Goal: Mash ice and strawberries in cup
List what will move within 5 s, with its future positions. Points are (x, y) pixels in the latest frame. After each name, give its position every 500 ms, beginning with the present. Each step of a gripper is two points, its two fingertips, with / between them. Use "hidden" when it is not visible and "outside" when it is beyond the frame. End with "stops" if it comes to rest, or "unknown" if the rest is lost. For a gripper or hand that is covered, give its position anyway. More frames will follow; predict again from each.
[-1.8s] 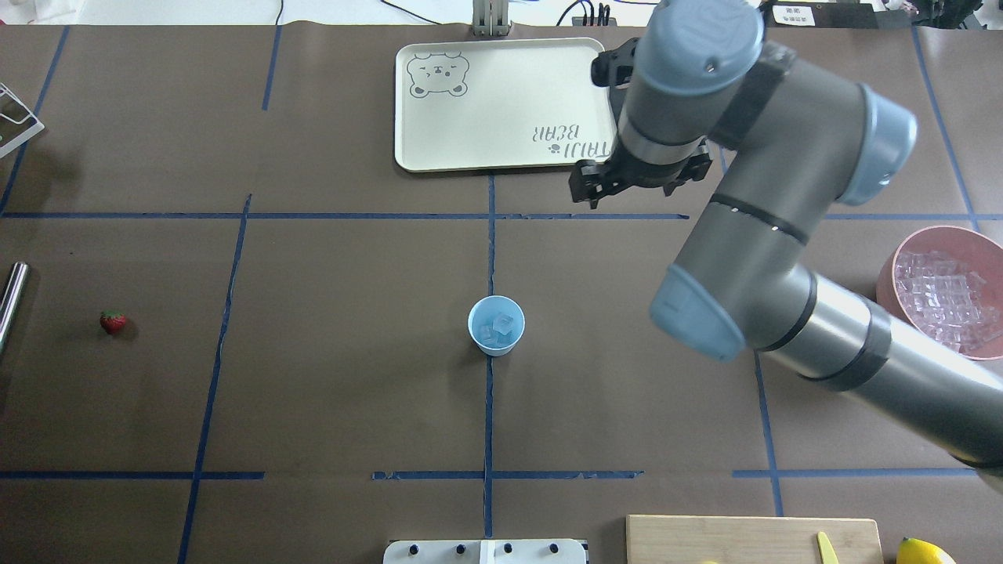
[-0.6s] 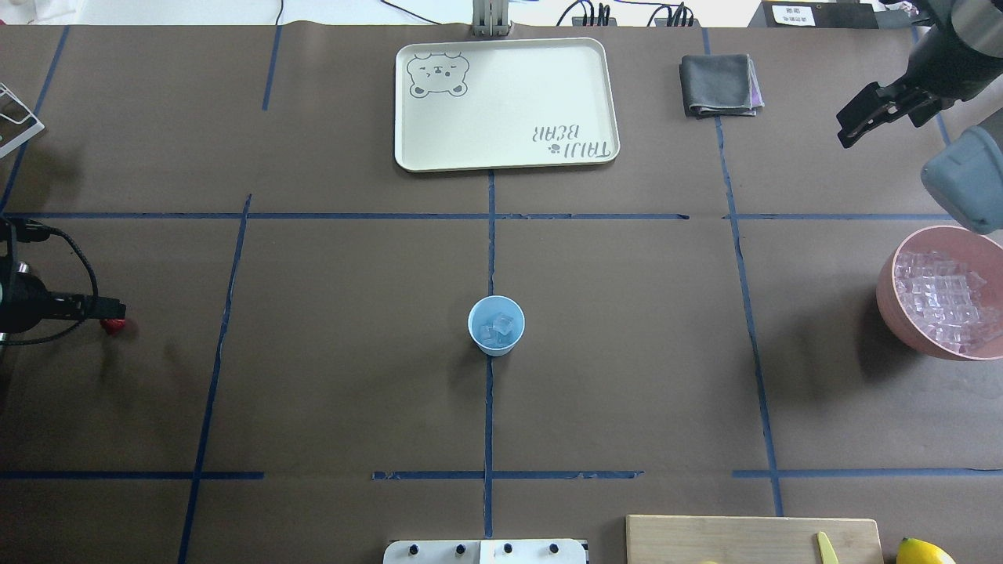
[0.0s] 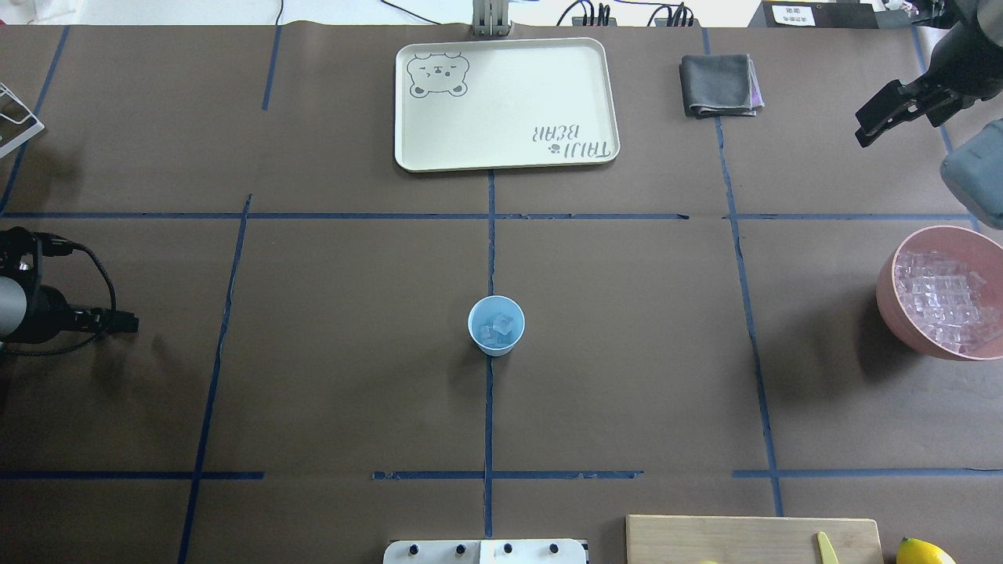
red strawberry: hidden hidden hidden hidden hidden (325, 265) (389, 283) (452, 301) (501, 316) (495, 322) (494, 329)
robot's left gripper: (84, 320)/(137, 323) (93, 318)/(142, 322) (101, 320)/(134, 322) (115, 318)/(134, 319) (191, 271)/(213, 270) (335, 263)/(358, 257) (445, 273)/(467, 266) (491, 298)/(512, 291) (491, 317)/(513, 311) (483, 320)/(504, 314) (473, 322)/(515, 310)
robot's right gripper: (861, 142)/(926, 123) (863, 140)/(929, 121) (863, 140)/(929, 123) (882, 137)/(948, 122) (978, 136)/outside outside outside stops

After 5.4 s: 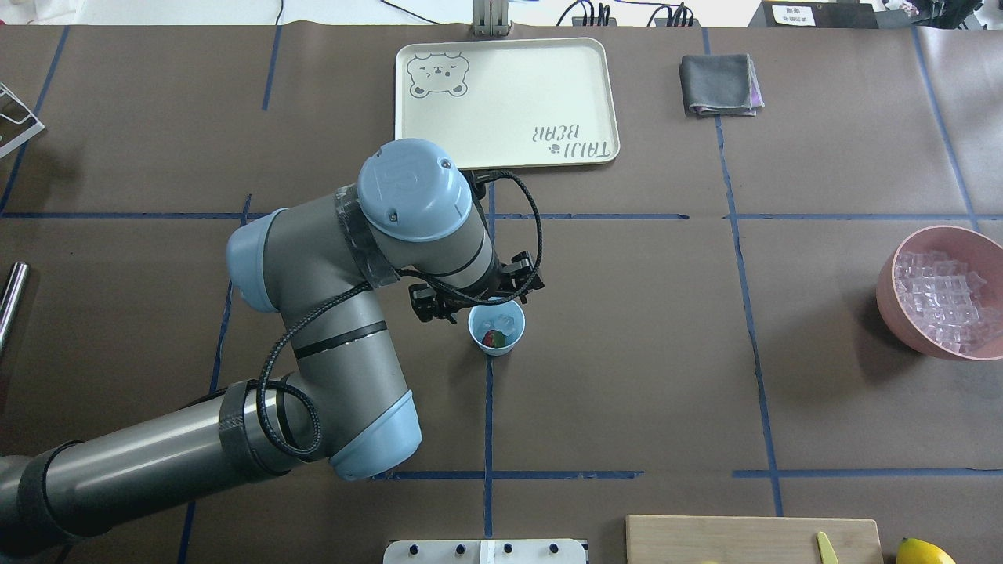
robot's left gripper: (456, 316)/(519, 299) (362, 284)/(432, 276) (205, 224)/(275, 227) (24, 201)/(94, 211) outside/(7, 256) outside outside/(20, 282) outside/(41, 294) outside/(36, 301) outside/(35, 302) outside/(33, 302)

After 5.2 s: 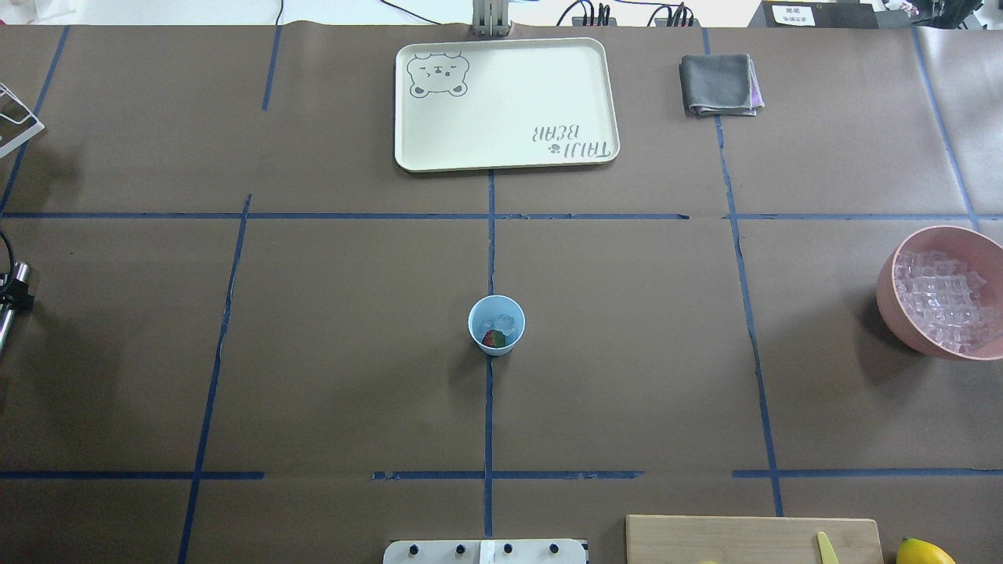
steel muddler with black tip: (6, 316) (9, 319) (29, 264) (52, 202) (76, 143) (170, 149) (290, 174) (364, 209) (413, 256) (460, 299) (484, 298)
robot's left gripper: outside/(33, 302) (10, 302)/(28, 301) (33, 259)/(50, 261) (64, 173)/(81, 180) (83, 105)/(99, 117) (160, 108)/(175, 123) (309, 150)/(321, 164) (349, 161)/(361, 176) (428, 244)/(443, 260) (460, 272)/(475, 288) (482, 269)/(498, 286)

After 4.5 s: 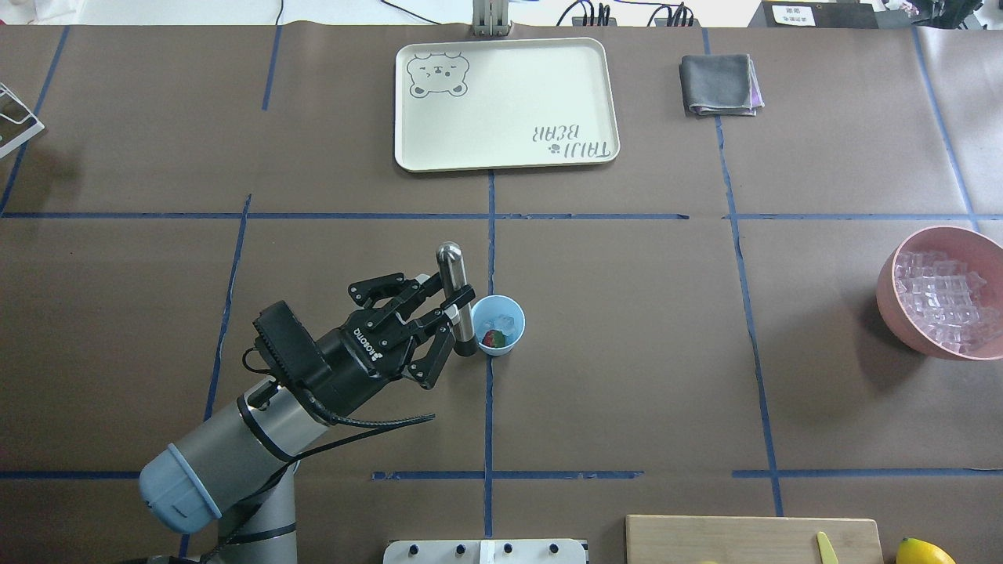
steel muddler with black tip: (458, 299) (482, 298) (495, 282) (497, 279) (498, 277) (495, 282) (493, 286) (488, 273) (482, 251) (476, 228) (435, 208)
robot's left gripper: (457, 271)/(473, 287) (481, 271)/(496, 287) (495, 252)/(510, 268) (496, 250)/(511, 265) (498, 249)/(514, 264) (494, 252)/(509, 266) (492, 255)/(507, 268) (491, 256)/(505, 269) (490, 255)/(504, 268) (480, 214)/(495, 227) (441, 179)/(455, 190)

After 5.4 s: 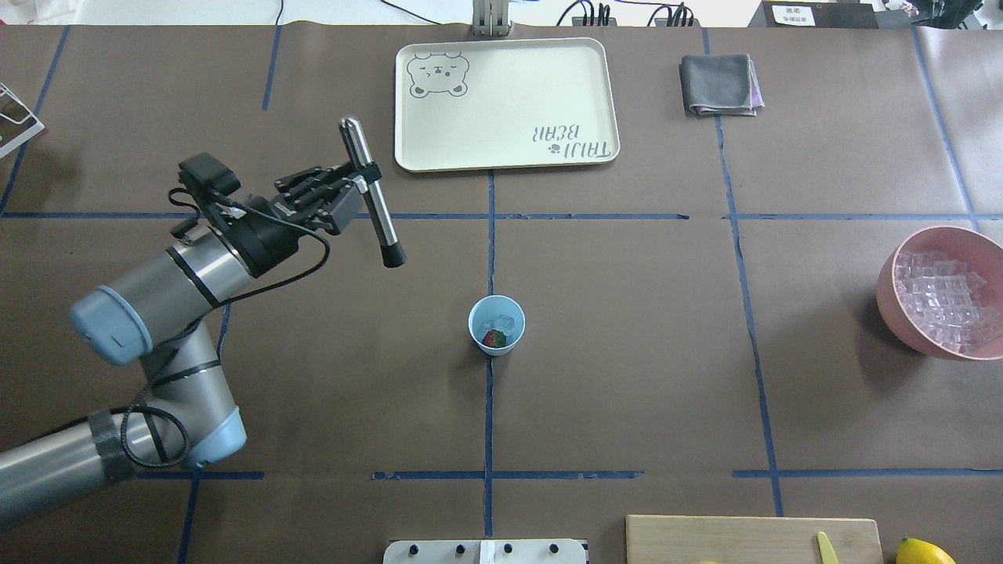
steel muddler with black tip: (371, 193) (249, 173) (129, 201) (58, 246) (24, 284) (1, 284) (0, 270) (1, 283) (3, 299) stops
robot's left gripper: (369, 162)/(381, 168) (244, 132)/(254, 132) (118, 167)/(128, 163) (67, 222)/(79, 216) (35, 258)/(50, 256) outside/(8, 285) outside/(5, 281) outside/(5, 280) outside/(11, 274) outside outside

